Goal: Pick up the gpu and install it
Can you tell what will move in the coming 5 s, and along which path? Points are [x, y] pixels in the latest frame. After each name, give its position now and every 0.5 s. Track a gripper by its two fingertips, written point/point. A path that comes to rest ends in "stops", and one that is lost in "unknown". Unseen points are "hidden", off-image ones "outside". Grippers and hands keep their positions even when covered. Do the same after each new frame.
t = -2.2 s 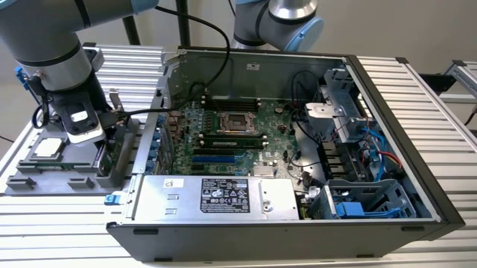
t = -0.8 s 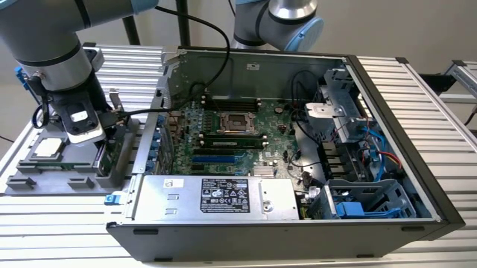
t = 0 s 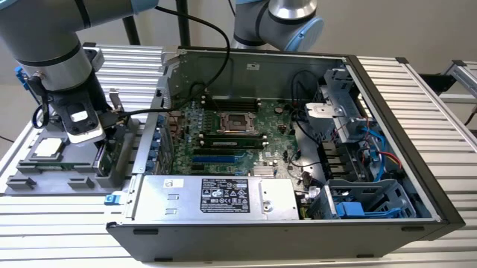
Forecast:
green graphics card: [111, 143] [110, 142] [110, 141] [109, 140] [109, 138] [108, 137] stops
gripper: [108, 148]/[108, 148] [108, 148]/[108, 148] [107, 146]/[107, 146] [106, 144]/[106, 144] [105, 143]/[105, 143] [104, 141]/[104, 141] [104, 140]/[104, 140] stops

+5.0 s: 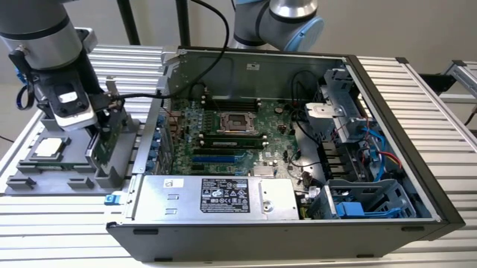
gripper: [102, 137]/[102, 137] [102, 136]/[102, 136] [102, 135]/[102, 135] [101, 135]/[101, 135] [101, 135]/[101, 135] [101, 134]/[101, 134] [100, 133]/[100, 133] [100, 132]/[100, 132] stops

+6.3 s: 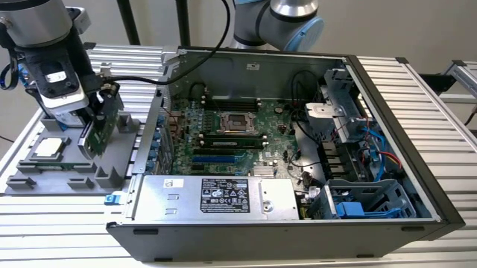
green graphics card: [101, 123] [100, 122] [100, 121] [99, 120] [99, 120] [99, 119] [98, 118] [98, 117] stops
gripper: [97, 126]/[97, 126] [96, 125]/[96, 125] [96, 124]/[96, 124] [95, 123]/[95, 123] [95, 123]/[95, 123] [94, 122]/[94, 122] [94, 121]/[94, 121] [93, 120]/[93, 120] stops

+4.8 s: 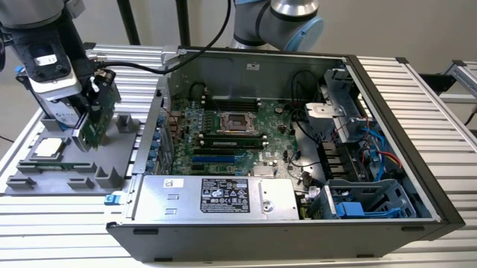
green graphics card: [97, 115] [96, 113] [96, 112] [95, 112] [95, 111] [94, 110] [94, 108] [93, 106] [92, 104] [91, 102] [90, 100]
gripper: [92, 118]/[92, 118] [91, 116]/[91, 116] [91, 115]/[91, 115] [91, 115]/[91, 115] [90, 114]/[90, 114] [90, 113]/[90, 113] [89, 112]/[89, 112] [88, 110]/[88, 110] [87, 108]/[87, 108] [86, 105]/[86, 105] [85, 103]/[85, 103]

